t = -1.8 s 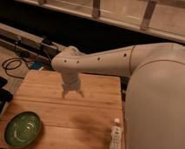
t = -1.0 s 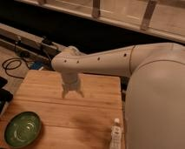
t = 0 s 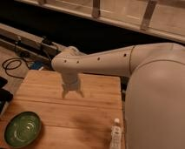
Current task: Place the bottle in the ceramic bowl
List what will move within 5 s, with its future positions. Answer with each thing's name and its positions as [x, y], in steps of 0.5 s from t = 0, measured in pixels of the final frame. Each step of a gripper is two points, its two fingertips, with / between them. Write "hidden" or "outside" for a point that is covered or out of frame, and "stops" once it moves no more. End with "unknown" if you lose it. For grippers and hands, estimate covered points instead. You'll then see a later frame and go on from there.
robot's right gripper: [65, 98]/[83, 96] [67, 97]/[85, 96] [84, 97]/[102, 100] [94, 98]/[112, 103] [94, 96]/[112, 101] [111, 102]/[129, 108] [120, 109]/[139, 114] [117, 112]/[136, 117] [113, 121]/[132, 126] [110, 125]/[128, 130] [110, 125]/[128, 130]

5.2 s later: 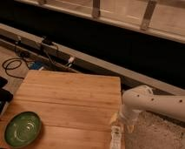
small plastic bottle with white cap: [116, 136] [116, 136] [116, 136] [115, 136] [114, 136] [107, 129] [94, 116] [84, 109] [84, 108] [77, 106] [66, 106]
robot's right gripper: [110, 125]/[129, 131] [111, 128]/[129, 133] [107, 130]/[125, 134] [104, 134]/[121, 138] [110, 134]/[116, 135] [111, 124]/[112, 124] [95, 109]/[96, 109] [83, 105]/[84, 105] [83, 105]/[84, 105] [78, 101]/[79, 101] [59, 98]/[60, 97]

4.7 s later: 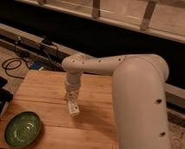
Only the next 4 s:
small plastic bottle with white cap: [73, 104] [61, 107] [50, 110] [43, 112] [35, 114] [23, 120] [18, 124] [18, 123] [19, 122]
robot's right gripper: [71, 99]/[72, 99] [52, 100]/[53, 99] [43, 106]/[44, 105] [41, 110]/[42, 109] [38, 111]/[39, 110] [15, 121]/[17, 120] [12, 125]/[15, 122] [7, 130]/[19, 118] [4, 132]/[22, 115]

